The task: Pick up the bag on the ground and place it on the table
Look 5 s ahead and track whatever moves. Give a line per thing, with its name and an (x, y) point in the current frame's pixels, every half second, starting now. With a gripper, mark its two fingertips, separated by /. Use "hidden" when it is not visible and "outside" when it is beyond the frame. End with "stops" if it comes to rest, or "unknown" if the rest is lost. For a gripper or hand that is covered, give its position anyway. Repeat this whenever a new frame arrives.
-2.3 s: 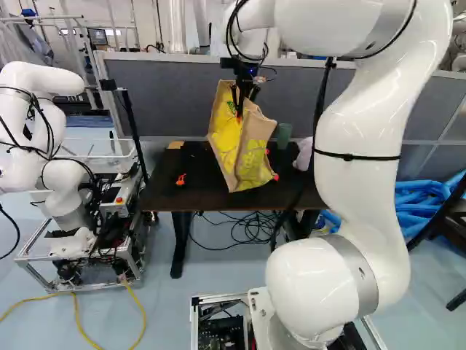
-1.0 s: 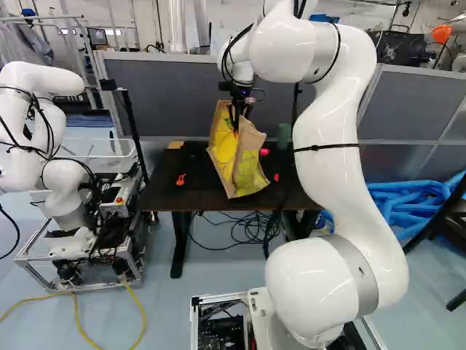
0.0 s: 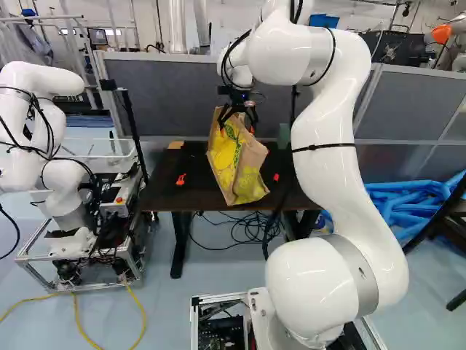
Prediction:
yellow and brown shopping bag: (236, 158) (236, 158) (236, 157) (236, 157) (236, 157) (236, 157) (236, 155) (234, 151) (232, 145) (231, 140) (229, 136)
robot's right gripper: (225, 138)/(247, 138) (223, 134)/(250, 134) (224, 128)/(251, 128) (225, 121)/(253, 121) (226, 114)/(255, 114) stops

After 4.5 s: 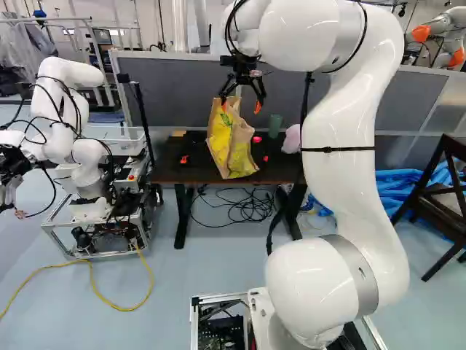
yellow and brown shopping bag: (231, 140) (229, 136) (228, 132) (227, 128) stops
robot's right gripper: (226, 113)/(255, 114) (226, 113)/(255, 114) (226, 113)/(255, 114) (226, 113)/(255, 114) (226, 113)/(255, 114) (226, 114)/(255, 114) (226, 115)/(255, 116) (226, 118)/(255, 119) (227, 123)/(255, 123) (229, 128)/(256, 128) (231, 134)/(258, 133)

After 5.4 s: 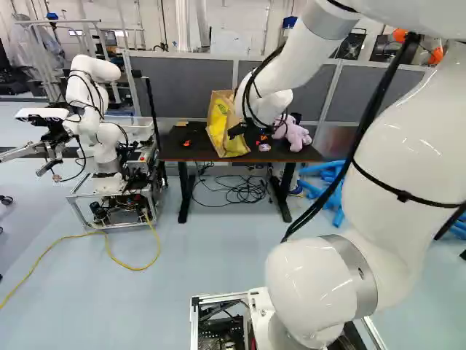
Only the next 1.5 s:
robot's right gripper: (233, 139)/(261, 138) (235, 145)/(264, 144) (238, 150)/(268, 149) (240, 154)/(270, 153)

